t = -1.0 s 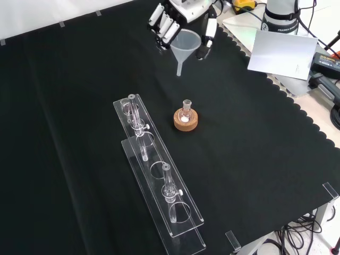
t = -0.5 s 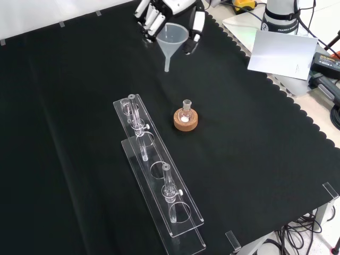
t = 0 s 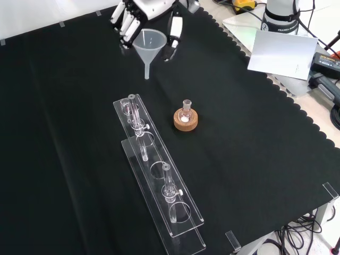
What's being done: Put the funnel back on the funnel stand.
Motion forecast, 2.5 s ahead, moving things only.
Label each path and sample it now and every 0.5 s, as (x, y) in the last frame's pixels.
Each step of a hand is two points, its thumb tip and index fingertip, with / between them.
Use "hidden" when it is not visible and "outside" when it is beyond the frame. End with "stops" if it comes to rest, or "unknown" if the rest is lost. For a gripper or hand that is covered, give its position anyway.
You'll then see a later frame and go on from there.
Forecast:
translucent plastic funnel: (149, 47) (135, 65) (127, 79) (128, 87) (129, 98) (128, 102)
five-fingered robot hand: (166, 59)/(125, 52) (153, 77)/(112, 71) (145, 90)/(105, 86) (146, 97)/(107, 95) (152, 103)/(108, 104) (158, 103)/(105, 105)

